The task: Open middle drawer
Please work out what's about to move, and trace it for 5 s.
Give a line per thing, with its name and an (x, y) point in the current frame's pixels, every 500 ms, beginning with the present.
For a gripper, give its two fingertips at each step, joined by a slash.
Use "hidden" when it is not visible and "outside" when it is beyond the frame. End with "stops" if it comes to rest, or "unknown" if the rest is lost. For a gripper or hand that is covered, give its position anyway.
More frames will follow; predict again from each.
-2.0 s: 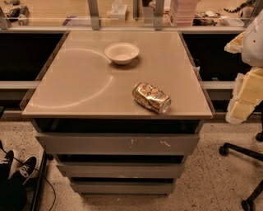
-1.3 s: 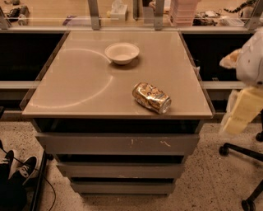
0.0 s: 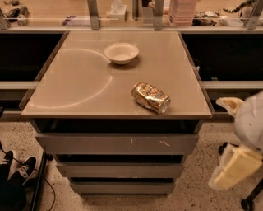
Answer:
robot gripper: (217, 101)/(214, 187) (223, 127)/(207, 209) (221, 148)/(211, 209) (209, 169)/(199, 209) (197, 192)/(187, 209) (192, 199)/(179, 209) (194, 198)/(179, 209) (191, 187)/(176, 209) (188, 176)/(173, 209) (184, 179)/(169, 209) (182, 177)/(167, 209)

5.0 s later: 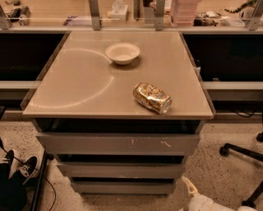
robot gripper: (182, 177)/(167, 209) (169, 169)/(153, 209) (159, 160)/(144, 201) (154, 154)/(140, 194) (153, 155)/(140, 195) (154, 155)/(142, 196) (158, 153)/(145, 192) (155, 155)/(143, 197) (152, 158)/(144, 202) (149, 161)/(144, 206) (148, 163)/(146, 208)

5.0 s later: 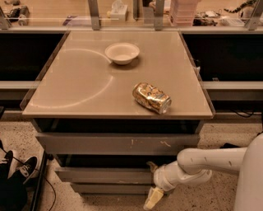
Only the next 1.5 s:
grey drawer: (120, 171) (120, 172) (120, 177) (120, 181)
robot gripper: (148, 163)/(146, 208) (150, 166)/(152, 209) (154, 181)/(157, 209) (157, 194)/(161, 209)

